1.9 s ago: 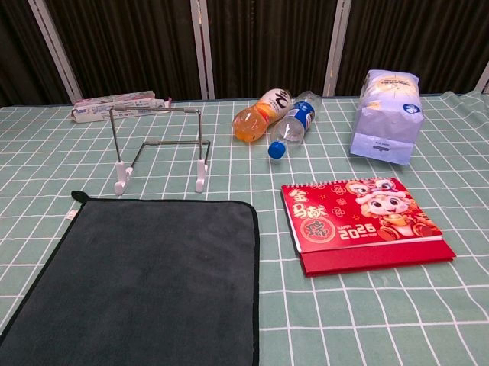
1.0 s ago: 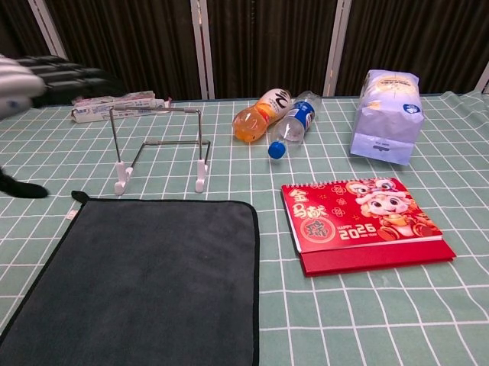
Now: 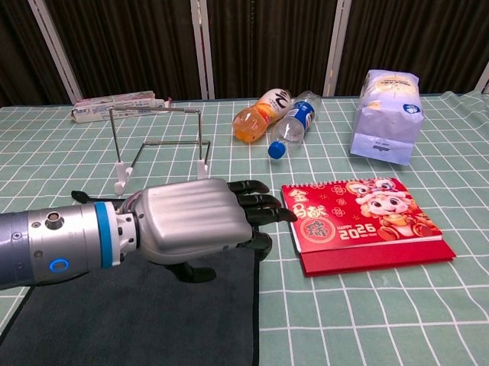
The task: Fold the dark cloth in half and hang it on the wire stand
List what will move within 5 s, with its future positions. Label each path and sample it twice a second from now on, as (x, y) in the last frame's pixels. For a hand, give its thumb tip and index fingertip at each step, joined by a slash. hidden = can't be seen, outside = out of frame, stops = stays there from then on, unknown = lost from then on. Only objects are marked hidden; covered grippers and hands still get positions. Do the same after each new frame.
dark grey and blue cloth: (145, 285) (145, 285) (145, 285) (145, 285) (144, 285) (141, 285) (133, 285) (116, 283) (101, 282) (92, 282) (88, 282)
five-fingered robot hand: (214, 274)/(258, 259) (230, 290)/(274, 275) (230, 293)/(269, 278) (237, 290)/(268, 280) (226, 289)/(251, 278) (224, 283)/(241, 277) (208, 275)/(223, 270) (136, 279)/(159, 271) (84, 282)/(111, 271) (52, 282)/(82, 271) (41, 279)/(70, 270)

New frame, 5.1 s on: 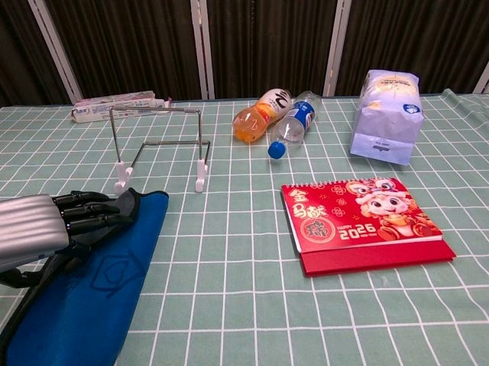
five-fingered robot hand: (40, 278)/(68, 269) (34, 282)/(108, 231) (0, 265)/(62, 209) (0, 307)/(19, 294) (0, 334)/(36, 329) (0, 347)/(47, 342) (0, 347)/(25, 347) (0, 347)/(0, 341) (0, 351)/(46, 316) (11, 269)/(60, 215) (73, 196)/(119, 142)

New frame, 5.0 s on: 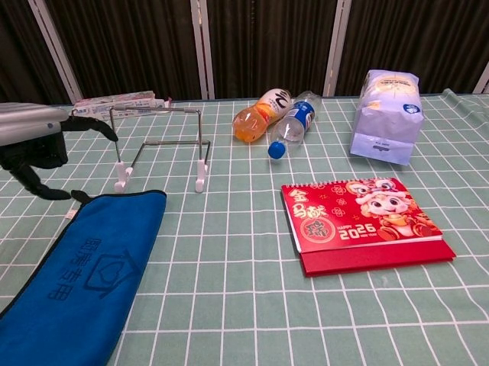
dark grey and blue cloth: (81, 284) (81, 284) (81, 284) (81, 284) (81, 284) (80, 285) (80, 284) (84, 269) (101, 204) (130, 139) (142, 107)
five-fingered robot hand: (70, 196)/(117, 140) (118, 200)/(148, 168) (139, 208)/(161, 185) (141, 212)/(159, 192) (141, 213)/(152, 195) (137, 216)/(142, 197) (128, 212)/(135, 198) (115, 189)/(121, 174) (86, 122)/(94, 105) (105, 60)/(112, 39) (121, 32)/(125, 10)

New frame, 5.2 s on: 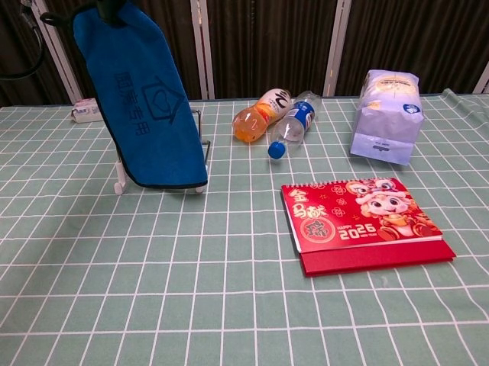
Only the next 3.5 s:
dark grey and blue cloth: (144, 98) (150, 103) (159, 111) (163, 111) (163, 126) (162, 133) (162, 137) (162, 137)
five-fingered robot hand: (125, 24)/(128, 2) (144, 32)/(154, 14) (170, 43)/(183, 26) (175, 51)/(187, 34) (175, 81)/(185, 66) (166, 93)/(178, 64) (144, 86)/(164, 21) (15, 71)/(23, 0)

